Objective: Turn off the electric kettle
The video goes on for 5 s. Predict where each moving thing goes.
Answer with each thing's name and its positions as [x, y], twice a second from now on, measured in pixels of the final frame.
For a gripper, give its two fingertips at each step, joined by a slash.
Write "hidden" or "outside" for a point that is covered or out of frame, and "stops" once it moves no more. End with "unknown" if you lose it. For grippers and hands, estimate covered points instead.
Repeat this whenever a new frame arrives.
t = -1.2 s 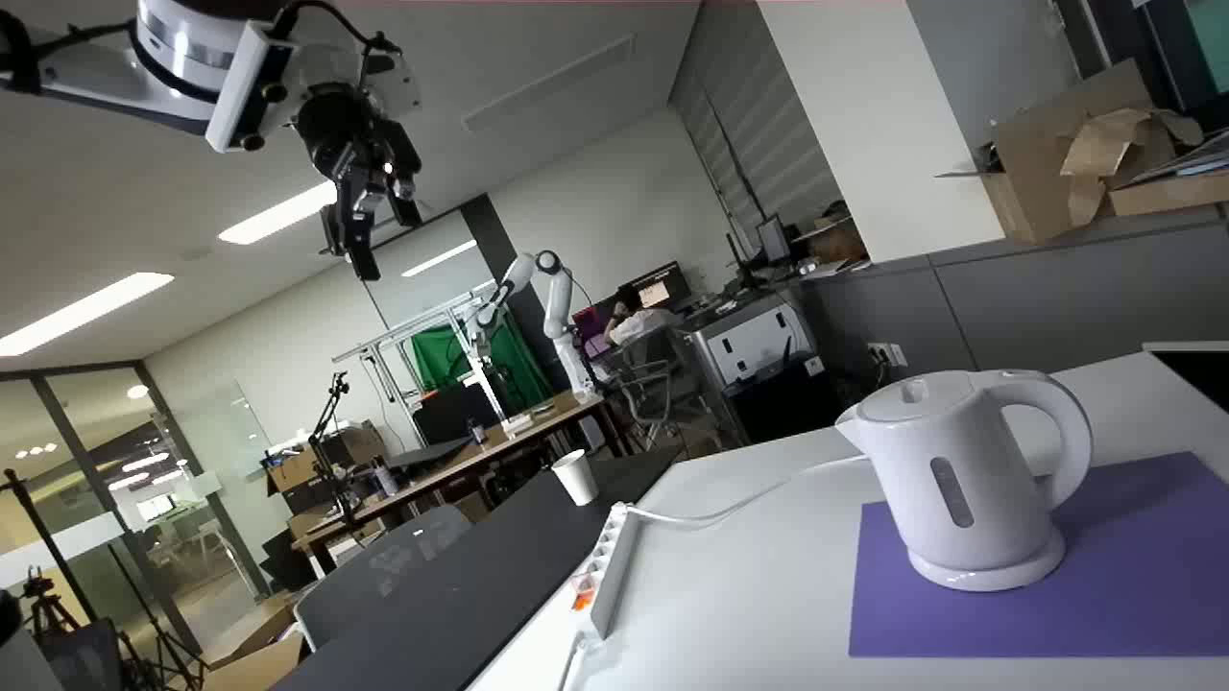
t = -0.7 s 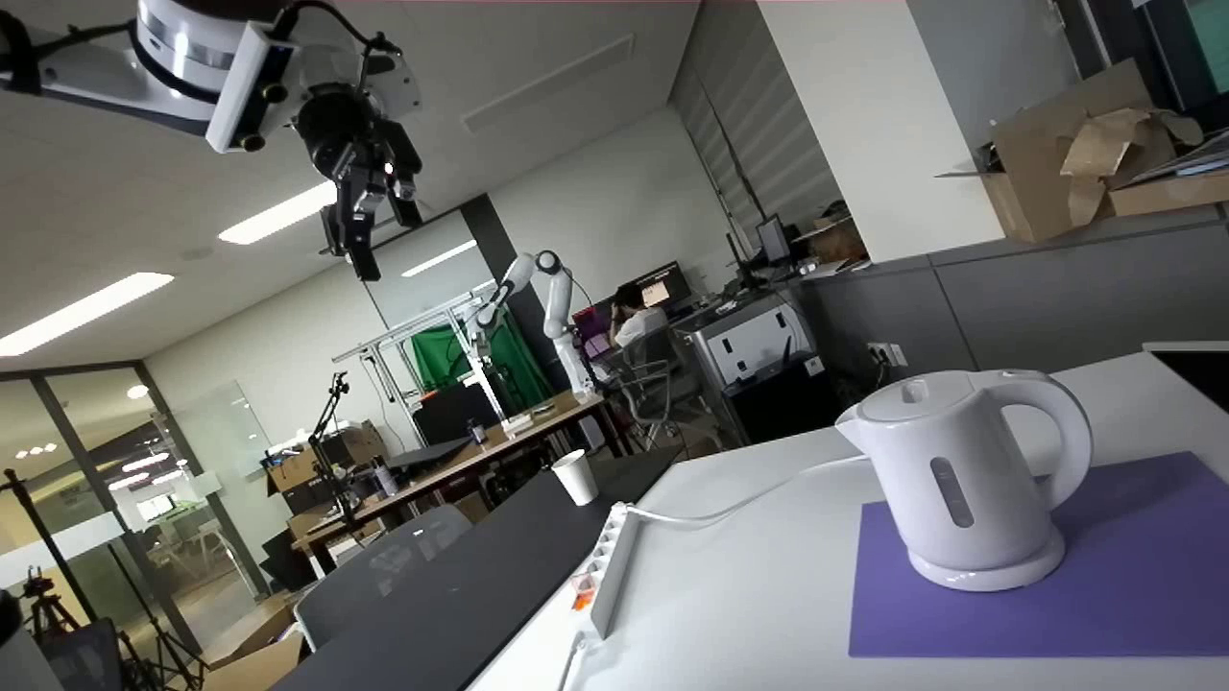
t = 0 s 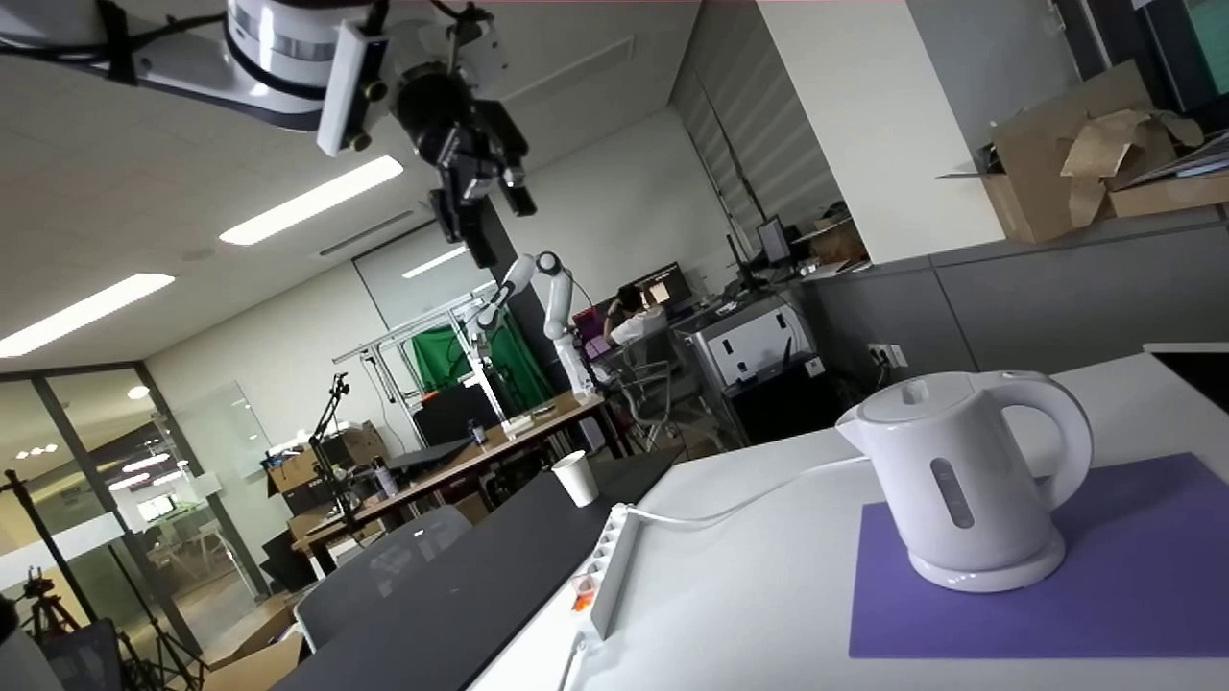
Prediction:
gripper: [527, 213]/[490, 262] [734, 219]/[689, 253] [903, 201]/[878, 211] [972, 185]/[971, 185] [969, 184]/[968, 184] [971, 187]/[970, 187] [1001, 281]/[1001, 281] [1021, 337]/[1021, 337] [1027, 347]/[1027, 346] [1040, 361]/[1040, 360] [1052, 371]/[1051, 371]

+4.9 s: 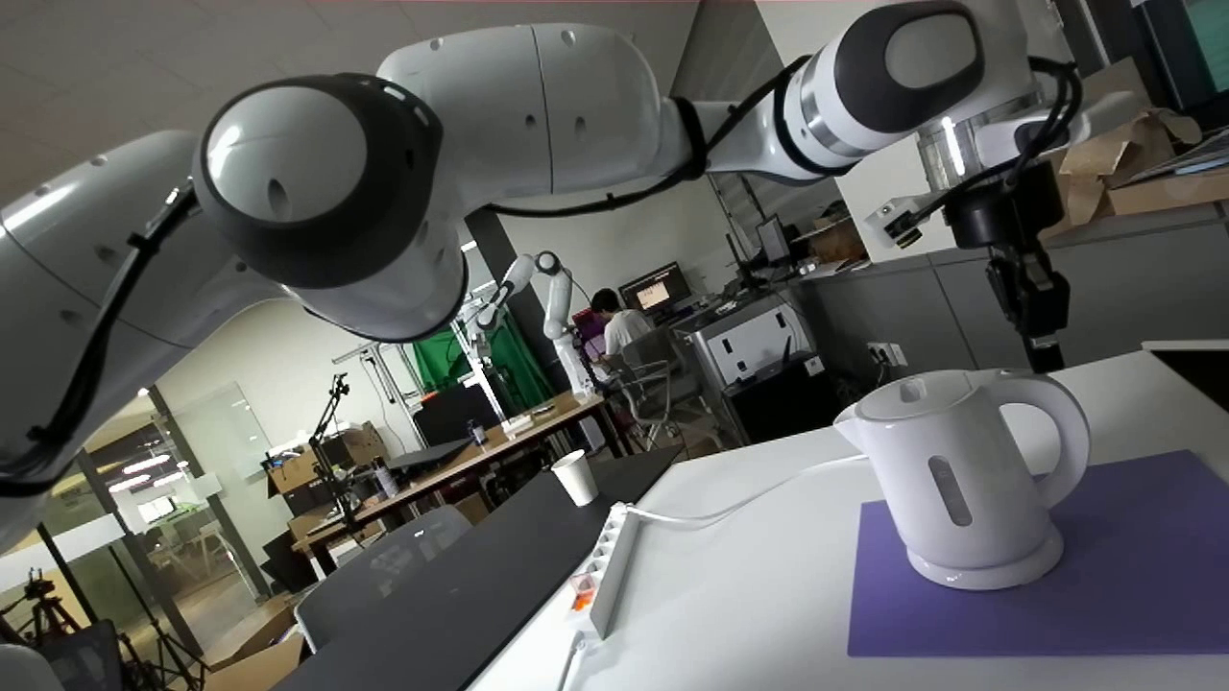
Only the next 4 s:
gripper: [1051, 370]/[1051, 370] [1056, 369]/[1055, 368] [1054, 360]/[1054, 359] [1057, 372]/[1057, 372] [1058, 372]/[1057, 372] [1006, 307]/[1005, 307] [970, 265]/[955, 261] [948, 262]/[919, 262] [947, 262]/[915, 264]

